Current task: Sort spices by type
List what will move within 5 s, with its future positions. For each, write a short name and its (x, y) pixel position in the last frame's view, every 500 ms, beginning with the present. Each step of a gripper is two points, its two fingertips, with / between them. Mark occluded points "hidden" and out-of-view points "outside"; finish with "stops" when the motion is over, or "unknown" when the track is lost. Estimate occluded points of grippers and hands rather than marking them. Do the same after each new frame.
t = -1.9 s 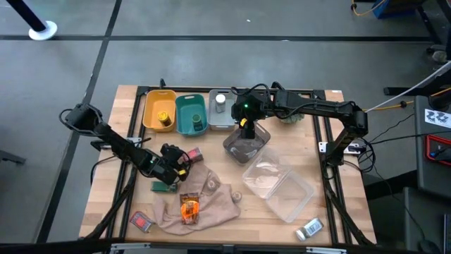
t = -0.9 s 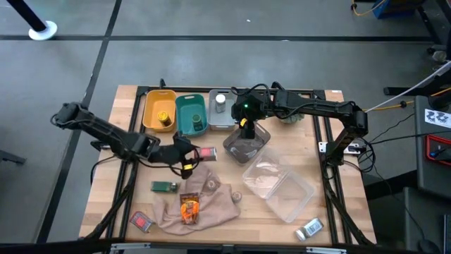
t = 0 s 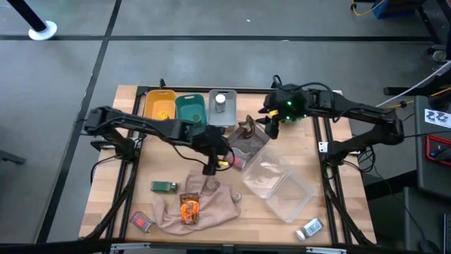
red spice tin: (235, 162) (239, 163) (244, 165) (248, 165) (250, 160) (252, 163) (252, 164) (253, 170) (257, 181) (255, 181) (253, 182)
robot's left gripper: (231, 153)/(229, 163) (247, 159)/(243, 169) (248, 163)/(244, 173) (246, 160)/(242, 169) (249, 152)/(247, 162) (249, 153)/(246, 163) (250, 154)/(247, 164) (252, 159)/(249, 169) (258, 172)/(252, 182) (254, 170)/(249, 179) (254, 171)/(248, 180)
robot's right gripper: (256, 121)/(259, 113) (268, 131)/(271, 124) (264, 154)/(266, 147) (258, 166)/(257, 158) (258, 167)/(259, 158) (256, 170)/(257, 161) (258, 170)/(259, 162) (261, 170)/(261, 162) (263, 166)/(264, 157) (264, 173)/(265, 165) (260, 181)/(261, 173)

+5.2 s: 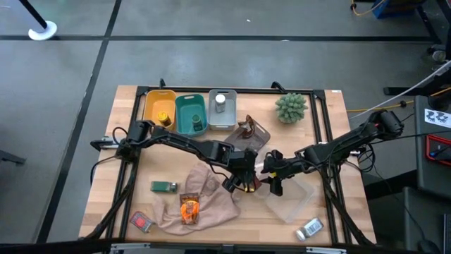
robot's left gripper: (254, 172)/(248, 181) (257, 173)/(250, 184) (256, 172)/(249, 183) (228, 169)/(224, 181) (213, 173)/(210, 185) (210, 173)/(206, 185) (202, 171)/(198, 182) (199, 162)/(199, 175) (198, 160)/(199, 174) (199, 159)/(200, 173) (193, 155)/(194, 169)
robot's right gripper: (260, 181)/(261, 173) (260, 180)/(261, 172) (260, 180)/(261, 172) (261, 179)/(262, 171) (260, 180)/(261, 172) (257, 181)/(258, 173) (251, 178)/(252, 169) (245, 181)/(244, 171) (245, 196)/(241, 187) (237, 199)/(232, 190) (232, 197)/(229, 187)

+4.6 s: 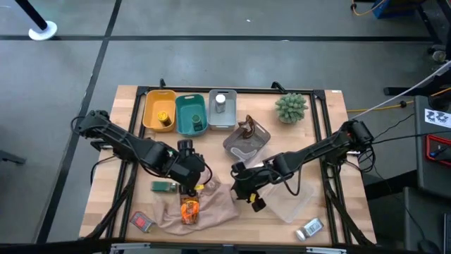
robot's left gripper: (199, 159)/(199, 173) (192, 155)/(193, 169) (190, 153)/(192, 166) (191, 154)/(193, 167) (191, 154)/(193, 167) (192, 154)/(193, 167) (191, 155)/(193, 168) (191, 155)/(191, 168) (179, 138)/(180, 150) (176, 140)/(176, 152) (176, 140)/(176, 152)

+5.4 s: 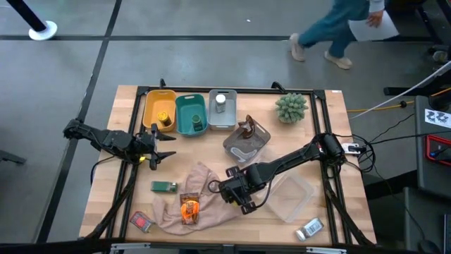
robot's right gripper: (236, 199)/(233, 191) (236, 200)/(233, 192) (238, 202)/(233, 187) (239, 202)/(234, 188) (237, 200)/(233, 189) (238, 201)/(235, 193) (241, 199)/(238, 190) (254, 201)/(252, 191) (268, 203)/(267, 193) (281, 204)/(281, 194) (277, 206)/(277, 196)

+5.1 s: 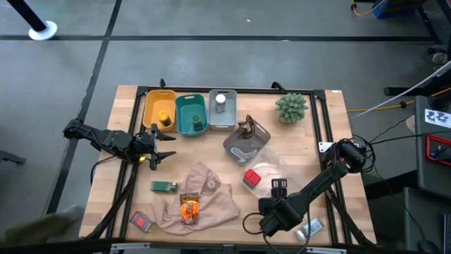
robot's right gripper: (276, 205)/(276, 196) (274, 208)/(273, 198) (272, 210)/(271, 200) (272, 212)/(270, 200) (267, 211)/(266, 197) (236, 194)/(233, 180) (214, 192)/(210, 179) (211, 189)/(207, 177) (212, 191)/(208, 180) (220, 191)/(217, 182) (238, 193)/(236, 184)

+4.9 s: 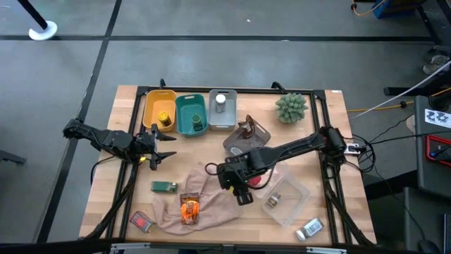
robot's right gripper: (232, 193)/(229, 184) (259, 206)/(257, 196) (273, 212)/(273, 201) (279, 217)/(281, 208) (277, 215)/(279, 206) (276, 216)/(279, 204) (280, 215)/(283, 202) (308, 234)/(309, 219) (313, 243)/(311, 228) (315, 239)/(311, 225) (313, 237)/(310, 224)

